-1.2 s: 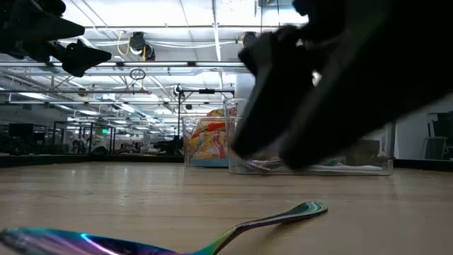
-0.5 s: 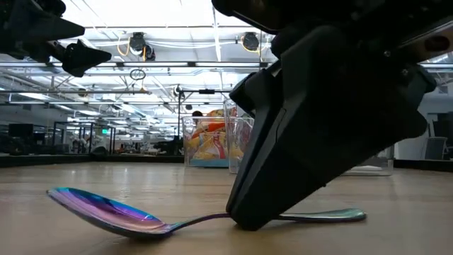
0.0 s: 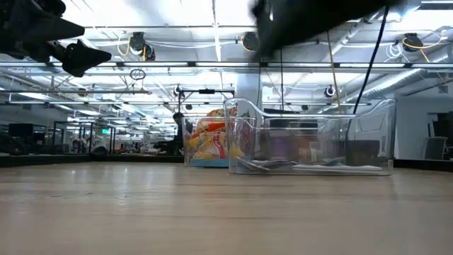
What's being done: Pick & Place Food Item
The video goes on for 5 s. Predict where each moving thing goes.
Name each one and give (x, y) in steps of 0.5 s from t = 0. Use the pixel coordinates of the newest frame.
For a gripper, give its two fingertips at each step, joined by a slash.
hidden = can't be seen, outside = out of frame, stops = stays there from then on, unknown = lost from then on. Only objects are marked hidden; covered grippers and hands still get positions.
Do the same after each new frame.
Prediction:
iridescent metal spoon: (230, 34) (270, 38) (295, 123) (285, 165) stops
robot's left gripper: (112, 56)/(85, 33) (112, 56)/(85, 33) (112, 56)/(85, 33) (114, 39)/(87, 10) (116, 54)/(99, 31) (114, 66)/(103, 47) stops
robot's right gripper: (248, 54)/(248, 54) (270, 24)/(270, 24) (295, 103)/(295, 106) (317, 58)/(311, 75) (343, 55)/(333, 72) (357, 56)/(346, 73) (357, 77)/(345, 89) stops

